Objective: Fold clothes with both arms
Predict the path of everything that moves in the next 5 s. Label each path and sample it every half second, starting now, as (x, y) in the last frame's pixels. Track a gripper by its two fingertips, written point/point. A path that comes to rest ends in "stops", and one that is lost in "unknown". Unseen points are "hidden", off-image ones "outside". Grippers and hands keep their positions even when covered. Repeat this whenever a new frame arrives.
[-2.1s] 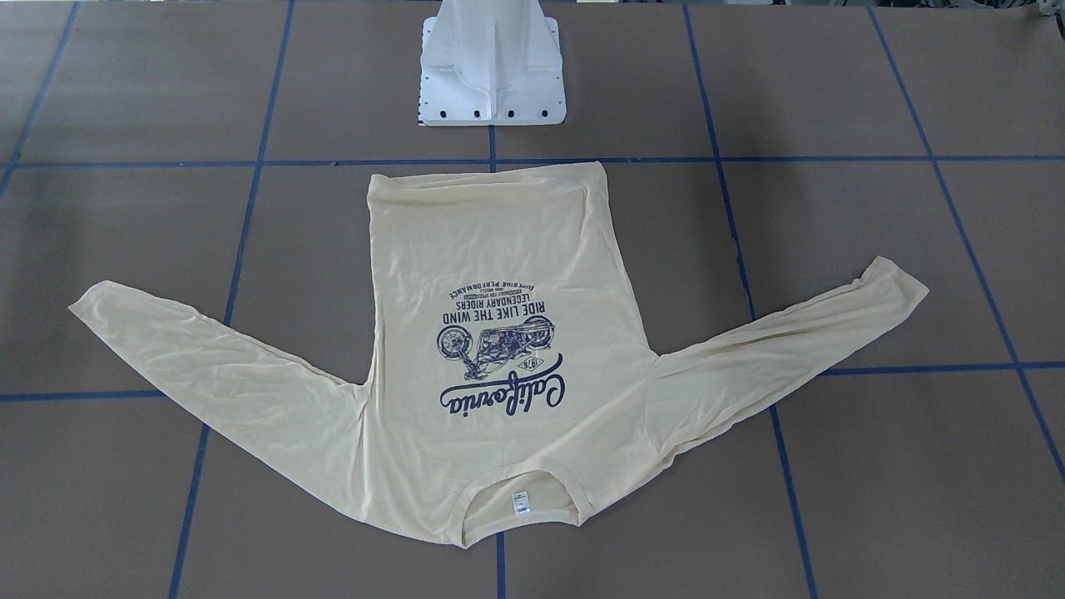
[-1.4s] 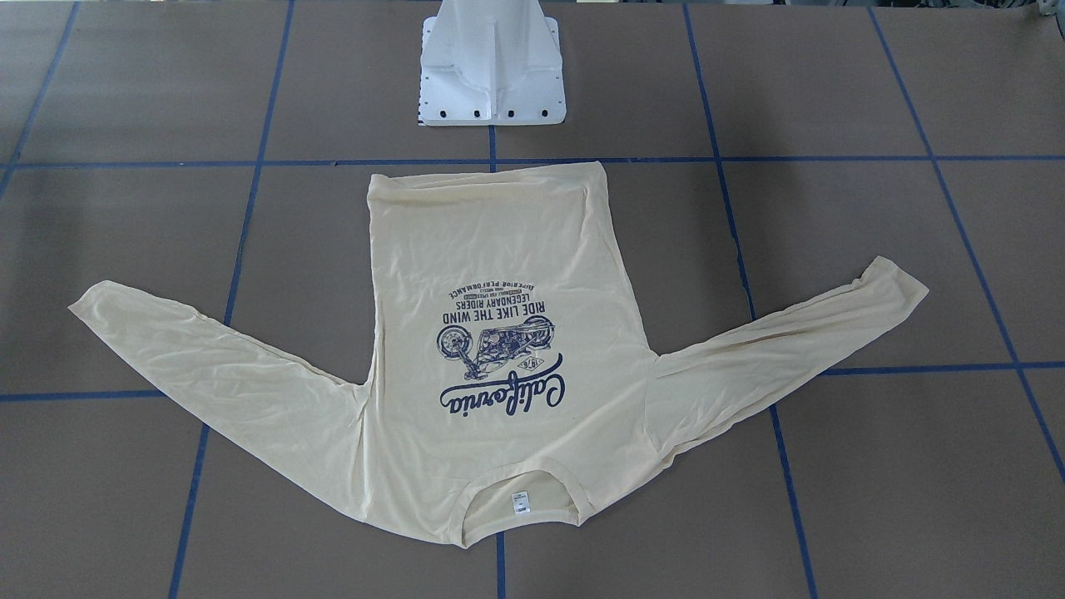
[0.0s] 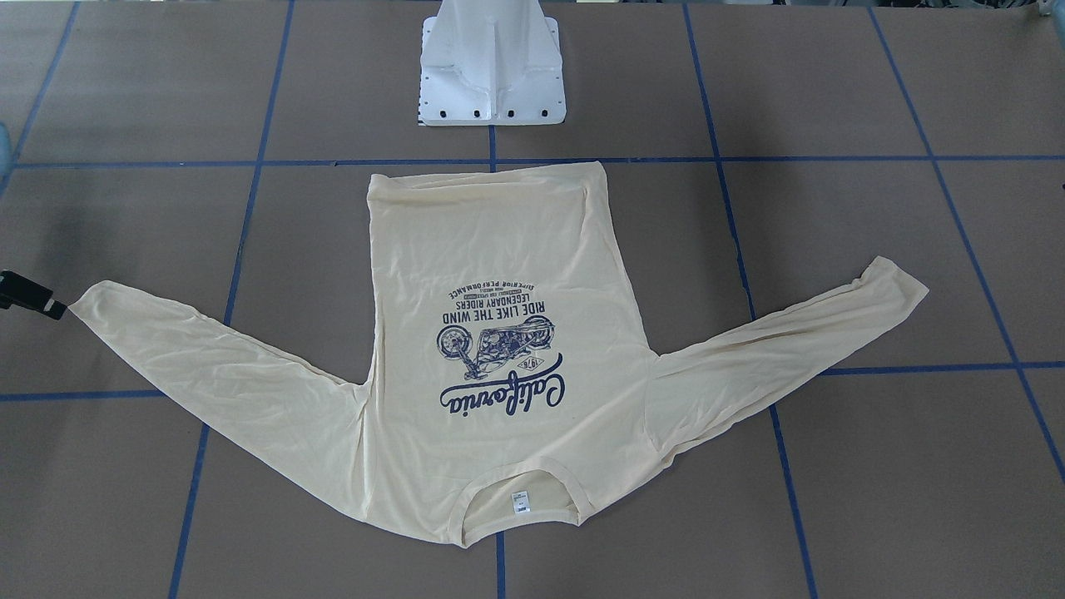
cream long-sleeve printed shirt: (496, 358) (496, 358) (496, 358) (496, 358) (496, 358) (496, 358) (496, 358) (499, 359) (503, 360) (508, 361) (517, 361)
robot's right gripper: (60, 312)/(12, 303) (83, 317)/(38, 305) (91, 312)/(50, 301) (94, 311)/(56, 301) (95, 311)/(65, 304) (86, 310)/(83, 310) (85, 304)/(84, 304) (84, 282)/(83, 282) (155, 301)/(154, 301) (284, 332)/(284, 332) (370, 369)/(370, 369)

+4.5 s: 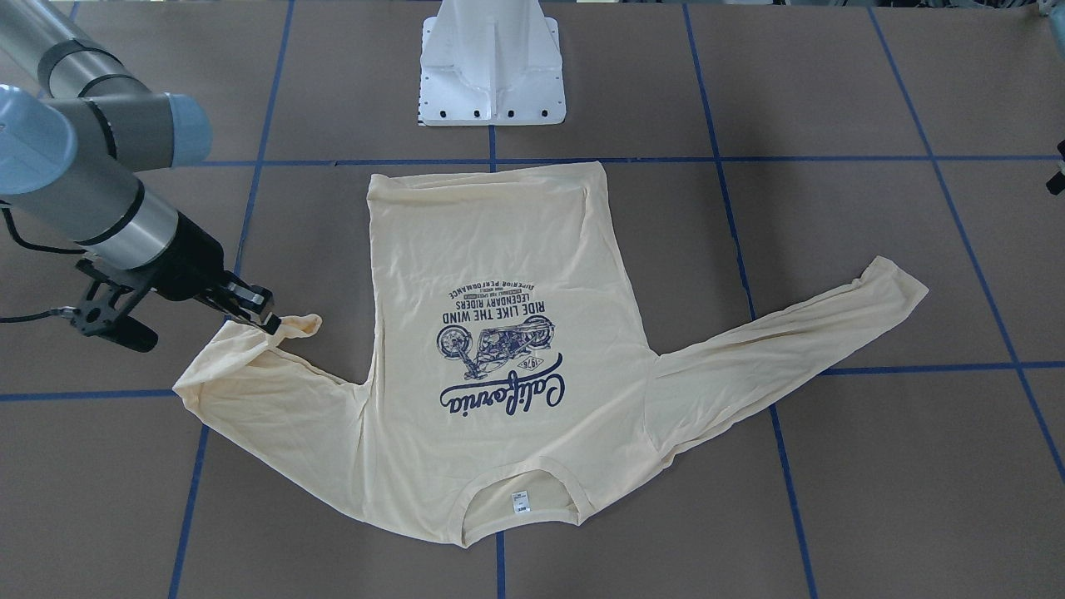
cream long-sleeve printed shirt: (508, 361) (517, 361) (525, 361) (533, 361) stops
robot's left gripper: outside/(1054, 192) outside/(1054, 194) outside/(1054, 194) outside/(1054, 195) outside/(1054, 196) outside/(1054, 196) outside/(1054, 196) outside/(1051, 199) outside/(1016, 247) (1024, 296)/(974, 283) (974, 293)/(937, 285)
robot's right gripper: (274, 328)/(274, 328) (364, 368)/(364, 367) (435, 378)/(435, 378) (546, 373)/(546, 373) (615, 358)/(615, 358) (645, 347)/(644, 347) (667, 352)/(664, 352) (699, 346)/(651, 344) (592, 315)/(528, 309) (412, 306)/(358, 294) (287, 305)/(233, 291)

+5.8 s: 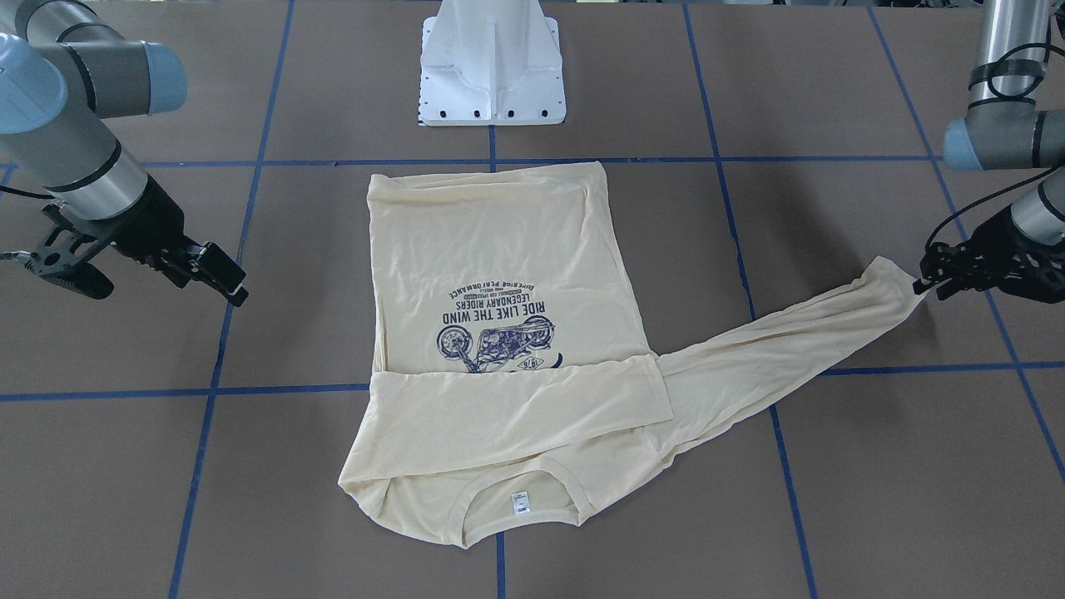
cream long-sleeve printed shirt: (539, 358) (539, 358) (539, 358) (536, 358) (530, 358) (524, 358) (515, 358) (506, 358) stops
robot's left gripper: (939, 296)/(915, 290) (936, 298)/(915, 293) (925, 296)/(925, 296) (897, 280)/(897, 280) (808, 297)/(808, 297) (650, 311)/(650, 311) (516, 308)/(516, 308) (423, 329)/(423, 329) (387, 344)/(387, 344) (384, 356)/(383, 355) (421, 359)/(364, 348)
robot's right gripper: (242, 301)/(190, 284) (245, 300)/(193, 284) (246, 300)/(194, 284) (228, 302)/(177, 285) (144, 303)/(91, 287) (76, 308)/(19, 294) (43, 315)/outside (28, 319)/outside (28, 319)/outside (28, 319)/outside (43, 313)/outside

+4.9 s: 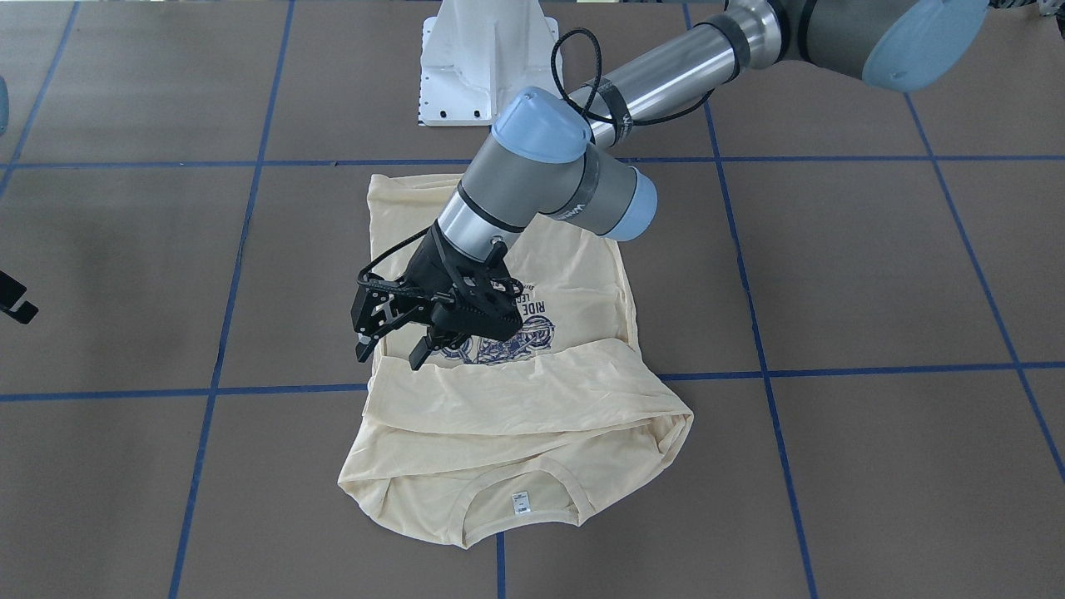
robot's left gripper: (411, 364)/(362, 355) (483, 311)/(429, 293) (574, 254)/(528, 236) (623, 220)/(581, 202) (653, 207)/(611, 187) (657, 202)/(615, 182) (659, 203)/(617, 182) (660, 204)/(618, 184) (661, 205)/(619, 186) (660, 204)/(618, 184) (647, 183)/(606, 163)
robot's right gripper: (33, 316)/outside (122, 288)/(77, 265) (260, 238)/(221, 215) (353, 180)/(319, 161) (382, 180)/(354, 161) (393, 184)/(369, 164) (387, 193)/(364, 174) (388, 196)/(366, 177) (388, 195)/(374, 183) (374, 189)/(373, 189) (361, 159)/(361, 159)

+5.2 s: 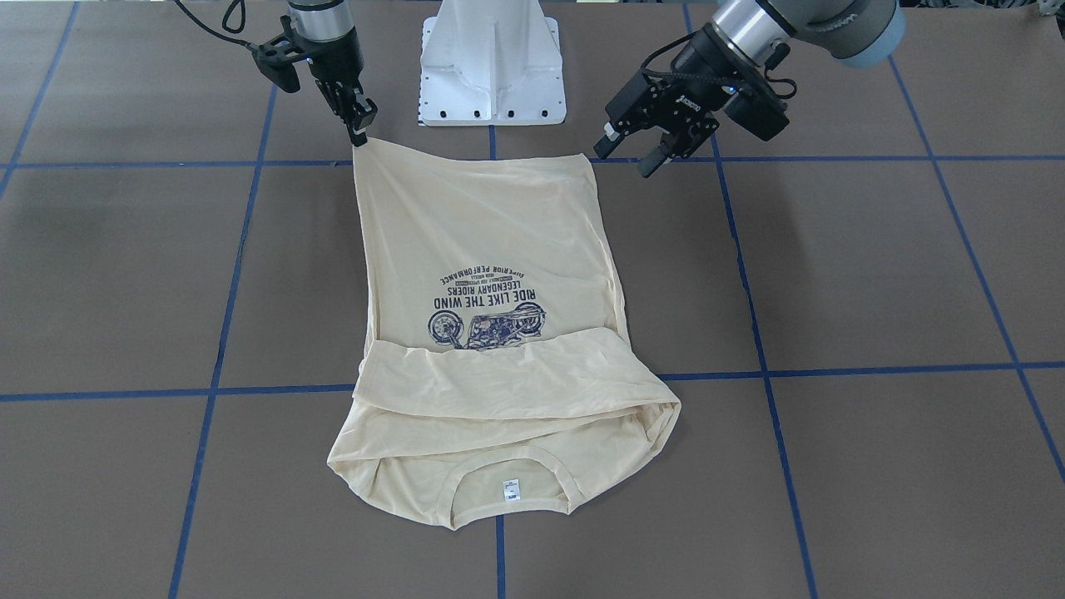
cream long-sleeve printed shirt: (493, 341) (489, 334) (486, 326) (484, 323) (484, 323) (484, 323) (483, 313) (482, 302) (481, 287) stops
robot's left gripper: (639, 175)/(599, 157) (613, 140)/(572, 139) (614, 129)/(579, 135) (603, 137)/(573, 143) (588, 147)/(566, 153) (583, 150)/(571, 153) (578, 142)/(577, 142) (589, 98)/(589, 98) (586, 85)/(586, 85) stops
robot's right gripper: (361, 147)/(360, 146) (363, 127)/(363, 127) (362, 127)/(362, 127) (363, 128)/(363, 128) (362, 129)/(362, 128) (361, 129)/(361, 129) (359, 131)/(359, 131) (353, 128)/(353, 128) (356, 105)/(356, 105) (356, 87)/(355, 86) (341, 90)/(341, 90)

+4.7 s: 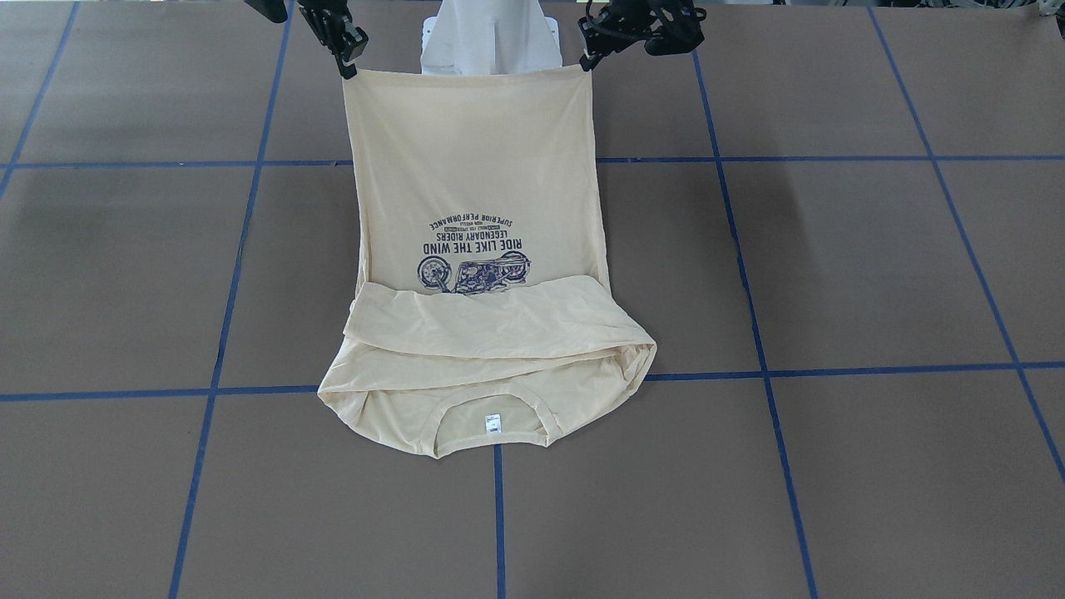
cream long-sleeve printed shirt: (479, 265) (482, 292) (485, 317) (488, 335) (489, 343) (489, 347) stops
robot's left gripper: (584, 69)/(584, 69) (595, 110)/(595, 110) (607, 191)/(607, 191) (629, 245)/(629, 245) (644, 299)/(644, 299) (642, 349)/(642, 349) (645, 382)/(645, 382) (650, 394)/(650, 395) (656, 396)/(648, 400) (657, 387)/(641, 394) (666, 372)/(650, 378)
robot's right gripper: (350, 79)/(350, 78) (344, 120)/(343, 120) (335, 208)/(335, 207) (321, 293)/(320, 292) (333, 381)/(332, 381) (337, 410)/(337, 410) (340, 426)/(339, 425) (348, 432)/(343, 427) (364, 452)/(335, 420) (353, 413)/(324, 382) (372, 311)/(345, 286)

